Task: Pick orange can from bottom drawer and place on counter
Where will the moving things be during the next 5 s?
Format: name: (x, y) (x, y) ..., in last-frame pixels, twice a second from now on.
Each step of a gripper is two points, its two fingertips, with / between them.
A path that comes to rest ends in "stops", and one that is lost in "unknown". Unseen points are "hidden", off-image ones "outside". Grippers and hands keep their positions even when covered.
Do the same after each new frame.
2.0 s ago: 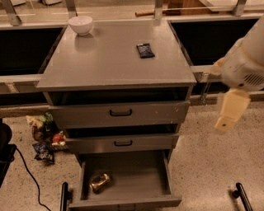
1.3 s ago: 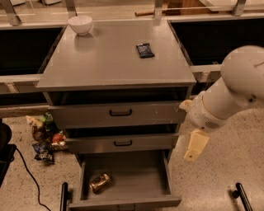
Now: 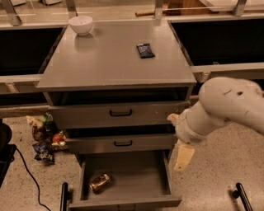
gripper with cream fingers: (177, 170)/(167, 118) (164, 182)/(157, 133) (159, 186)/(152, 139) (153, 188)/(147, 143) (142, 192)/(136, 150) (134, 194)/(128, 155) (131, 194)/(125, 157) (127, 194)/(122, 158) (121, 195)/(115, 161) (117, 196)/(112, 162) (115, 195)/(111, 163)

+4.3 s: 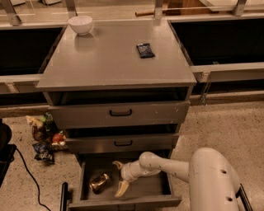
orange can: (100, 183) (100, 183) (100, 183) (100, 183) (100, 183) (99, 183) (98, 183) (101, 182) (107, 182) (108, 180) (108, 178)
gripper with cream fingers: (117, 196)/(113, 162) (116, 196)/(111, 163) (111, 195)/(106, 162) (106, 195)/(102, 163) (104, 195)/(100, 164) (102, 191)/(99, 170) (100, 188)/(99, 175) (103, 188)/(101, 175) (109, 189)/(108, 175) (110, 187)/(108, 172) (110, 185)/(108, 169)

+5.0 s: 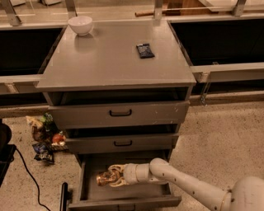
orange can: (108, 178) (106, 181) (104, 185) (106, 177) (107, 167) (108, 163) (111, 151) (111, 139) (112, 136) (115, 117) (119, 103)
gripper with cream fingers: (110, 185)/(108, 169) (109, 189)/(106, 172) (107, 193)/(104, 175) (110, 186)/(106, 167) (111, 176)/(106, 156) (112, 172)/(107, 152) (114, 161)/(110, 141) (115, 149)/(110, 128) (116, 147)/(110, 126) (119, 127)/(114, 106) (123, 114)/(118, 91)

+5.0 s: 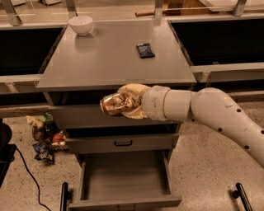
orange can: (119, 103) (120, 92) (124, 73) (120, 64) (115, 55) (111, 46) (108, 44) (107, 39) (105, 39) (105, 44) (106, 48)
gripper with cream fingers: (123, 114)/(118, 91) (125, 103)/(119, 80) (128, 84)/(123, 60) (124, 75)/(119, 51) (119, 67)/(116, 42) (114, 58)/(113, 34) (111, 56)/(111, 32) (106, 49)/(110, 29) (104, 47)/(109, 30) (103, 49)/(109, 34) (104, 53)/(110, 39)

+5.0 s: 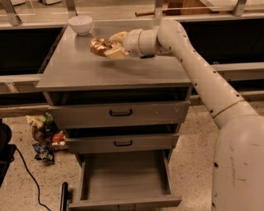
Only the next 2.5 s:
orange can: (106, 48) (106, 51) (106, 54) stops
gripper with cream fingers: (104, 53)/(110, 39) (105, 56)/(110, 42) (105, 59)/(110, 45) (107, 63)/(115, 41) (108, 67)/(121, 36) (110, 70)/(124, 33)

